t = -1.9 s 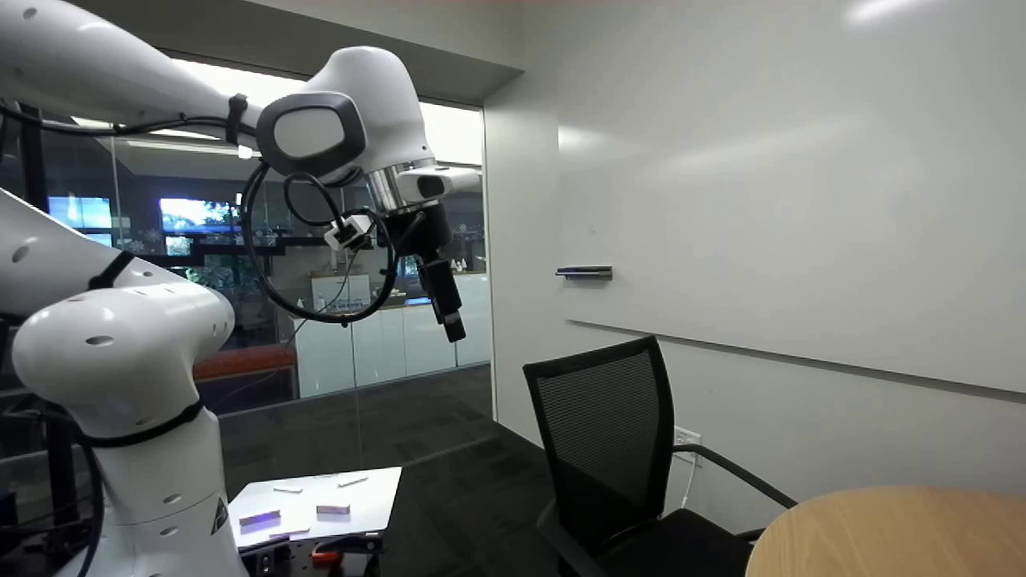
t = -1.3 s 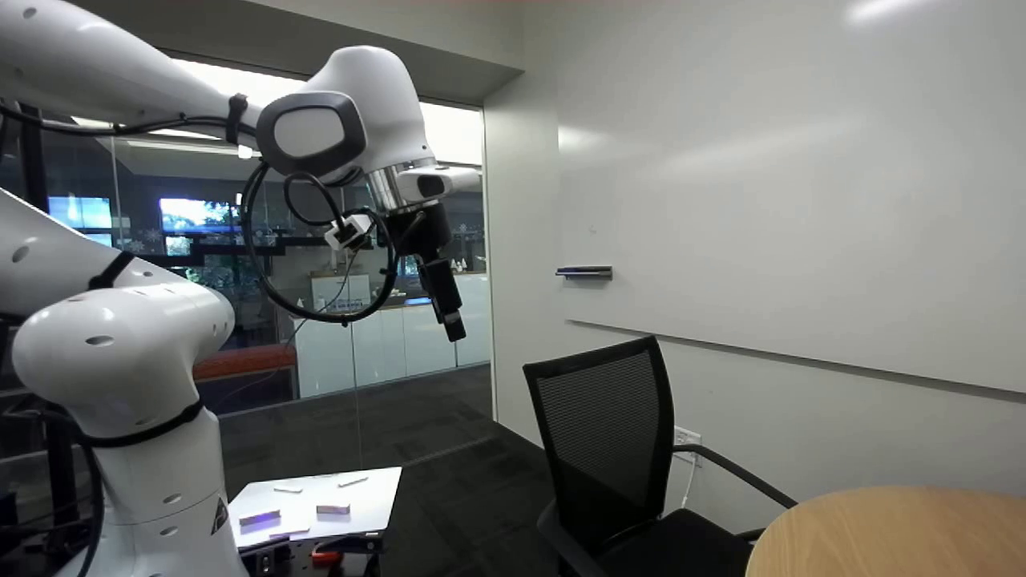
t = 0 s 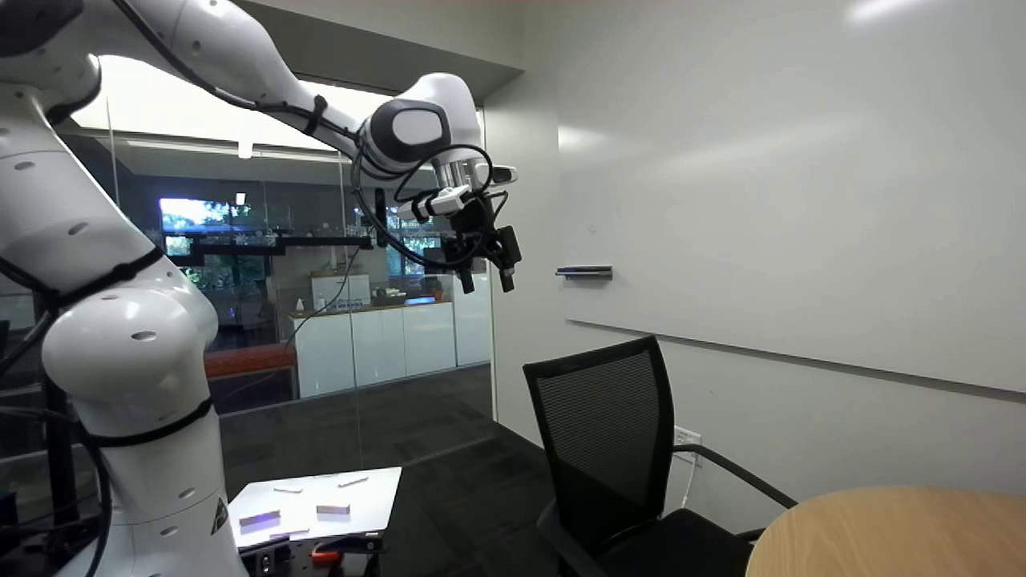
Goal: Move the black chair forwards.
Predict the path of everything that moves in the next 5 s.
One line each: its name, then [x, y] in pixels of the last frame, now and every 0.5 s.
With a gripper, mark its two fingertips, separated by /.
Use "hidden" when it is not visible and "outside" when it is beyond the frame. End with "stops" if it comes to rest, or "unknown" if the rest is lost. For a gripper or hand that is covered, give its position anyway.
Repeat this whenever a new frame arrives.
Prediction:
gripper: [509, 290]/[472, 292] [513, 298]/[476, 300] [519, 308]/[488, 309] [522, 322]/[494, 322] [528, 328]/[500, 330] [549, 329]/[520, 332] [559, 335]/[529, 338] [559, 338]/[528, 340] [550, 346]/[520, 348] [549, 355]/[519, 357] [553, 365]/[528, 367]

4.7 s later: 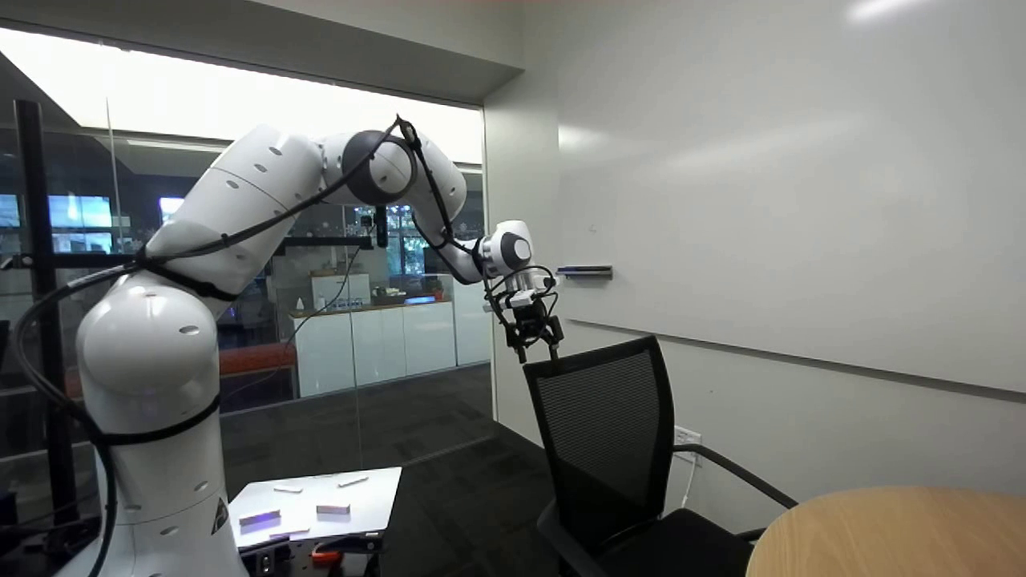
black mesh office chair: [635, 489] [635, 489] [635, 489] [636, 489] [638, 489] [646, 489] [662, 491] [689, 494] [729, 500] [753, 506] [757, 506]
gripper: [554, 359]/[524, 362] [552, 369]/[534, 370] [552, 370]/[547, 370] [553, 370]/[548, 370] [554, 370]/[550, 370] [562, 371]/[559, 370] [578, 371]/[575, 371] [607, 376]/[603, 376] [656, 390]/[650, 389] [684, 400]/[678, 399] [684, 400]/[677, 400]

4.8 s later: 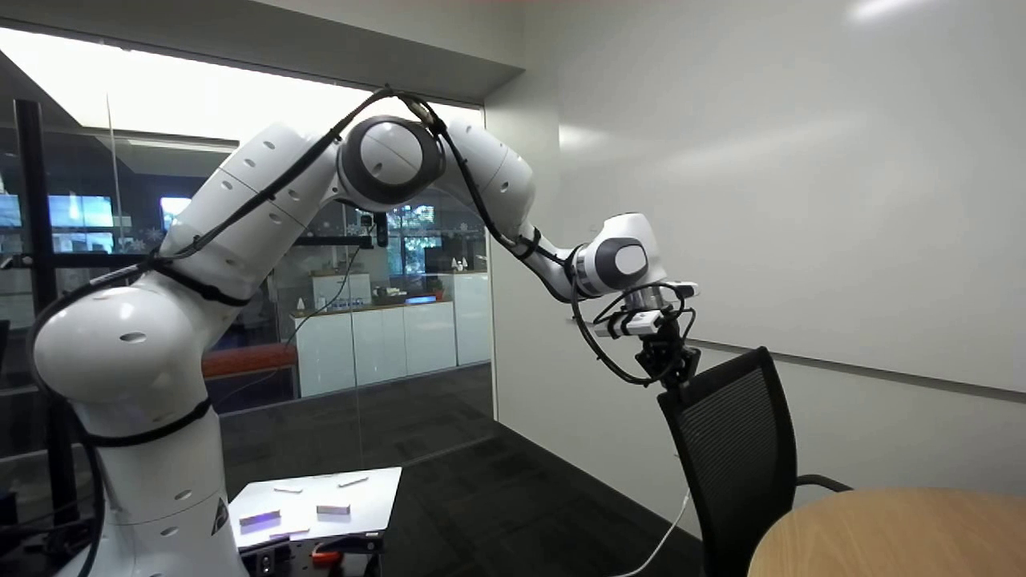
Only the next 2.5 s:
gripper: [684, 400]/[677, 400] [685, 401]/[676, 399] [665, 382]/[643, 377] [627, 321]/[607, 322] [585, 267]/[581, 268] [530, 265]/[538, 263]

